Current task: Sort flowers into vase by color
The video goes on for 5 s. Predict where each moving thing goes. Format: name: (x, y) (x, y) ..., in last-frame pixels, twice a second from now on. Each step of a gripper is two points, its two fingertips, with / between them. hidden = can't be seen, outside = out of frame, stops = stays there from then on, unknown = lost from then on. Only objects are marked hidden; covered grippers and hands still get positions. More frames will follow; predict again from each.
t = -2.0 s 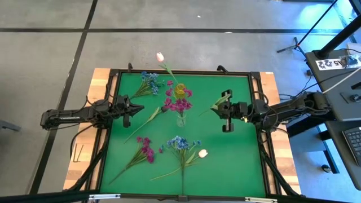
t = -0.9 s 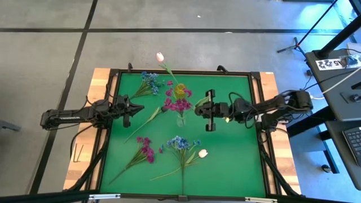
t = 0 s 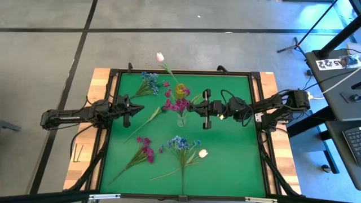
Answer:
black tulip: (191, 105) (189, 106) (187, 107) (185, 108) (185, 113) (185, 116) stops
robot's left gripper: (144, 107)/(144, 107) (144, 107)/(144, 107) (144, 107)/(144, 107) (144, 107)/(144, 107) (144, 107)/(144, 107) (144, 106)/(144, 106) (141, 104)/(141, 104) (141, 105)/(141, 105) (143, 108)/(143, 109) (144, 108)/(145, 112) (145, 112)/(146, 115)
robot's right gripper: (189, 107)/(189, 107) (187, 109)/(187, 109) (187, 110)/(187, 110) (186, 110)/(186, 110) (186, 113)/(186, 107) (189, 117)/(189, 108) (194, 118)/(194, 109) (197, 116)/(198, 107) (197, 114)/(199, 105) (197, 114)/(199, 105) (200, 111)/(202, 102)

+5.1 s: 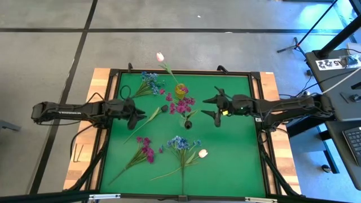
black tulip: (149, 120) (149, 120) (149, 120) (149, 120) (149, 120) (149, 120) (148, 120) (148, 116) (147, 106) (148, 101) (150, 97)
robot's left gripper: (145, 114)/(147, 117) (146, 116)/(147, 120) (146, 116)/(148, 119) (146, 119)/(148, 123) (148, 120)/(150, 124) (147, 120)/(149, 124) (147, 122)/(147, 123) (147, 118)/(147, 119) (148, 107)/(148, 107) (149, 97)/(149, 97) (151, 102)/(151, 102)
robot's right gripper: (201, 111)/(203, 102) (207, 107)/(209, 98) (209, 107)/(211, 98) (209, 106)/(211, 97) (209, 106)/(211, 97) stops

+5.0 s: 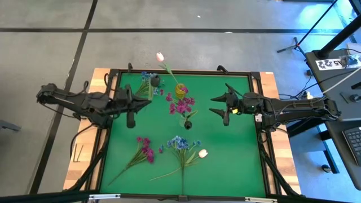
black tulip: (150, 97) (159, 106) (163, 111) (171, 109) (175, 108) (177, 108) (180, 108) (181, 110) (178, 112) (177, 116) (175, 116)
robot's left gripper: (151, 102)/(151, 102) (160, 110)/(160, 110) (166, 113)/(166, 113) (174, 111)/(174, 111) (176, 106)/(176, 106) (179, 105)/(179, 105) (182, 108)/(182, 108) (182, 110)/(182, 111) (179, 110)/(180, 113) (177, 110)/(180, 117) (172, 110)/(176, 117)

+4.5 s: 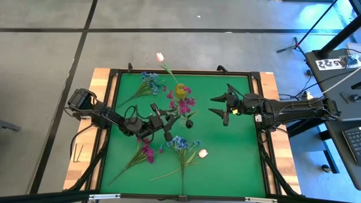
robot's left gripper: (177, 110)/(180, 117) (172, 110)/(176, 117) (170, 113)/(174, 121) (162, 112)/(166, 120) (165, 113)/(167, 122) (170, 110)/(172, 119) (172, 110)/(173, 115) (173, 111)/(173, 111) (173, 112)/(173, 113) (173, 113)/(174, 117) (162, 114)/(164, 122)

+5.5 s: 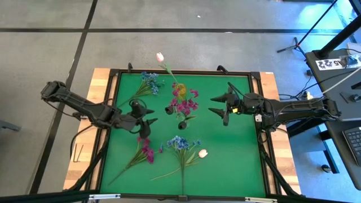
robot's right gripper: (209, 109)/(210, 100) (212, 127)/(211, 118) (206, 146)/(206, 138) (195, 167)/(195, 158) (184, 163)/(188, 155) (182, 158)/(187, 151) (181, 155)/(186, 149) (182, 162)/(187, 155) (181, 166)/(186, 159) (180, 162)/(185, 156) (179, 163)/(180, 161)

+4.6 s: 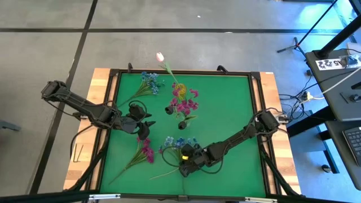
blue flower bunch: (181, 157) (176, 159) (175, 156) (184, 153) (188, 151) (189, 149) (191, 149) (195, 148) (197, 148) (200, 148) (196, 151)
purple flower bunch: (138, 157) (138, 157) (138, 158) (141, 160) (149, 161) (150, 161) (150, 161) (149, 160) (147, 160) stops
robot's left gripper: (152, 116)/(155, 122) (152, 116)/(155, 123) (152, 117)/(155, 123) (152, 117)/(156, 123) (153, 119)/(156, 125) (151, 142)/(151, 150) (153, 158)/(152, 166) (149, 158)/(149, 166) (148, 158)/(148, 166) (145, 153)/(146, 161) (149, 145)/(149, 153)
robot's right gripper: (179, 163)/(184, 158) (179, 163)/(180, 162) (181, 160)/(181, 160) (190, 158)/(190, 158) (194, 154)/(194, 154) (194, 153)/(194, 153) (195, 151)/(195, 151) (196, 150)/(197, 150) (201, 147)/(201, 147) (203, 150)/(203, 150) (201, 154)/(201, 154)

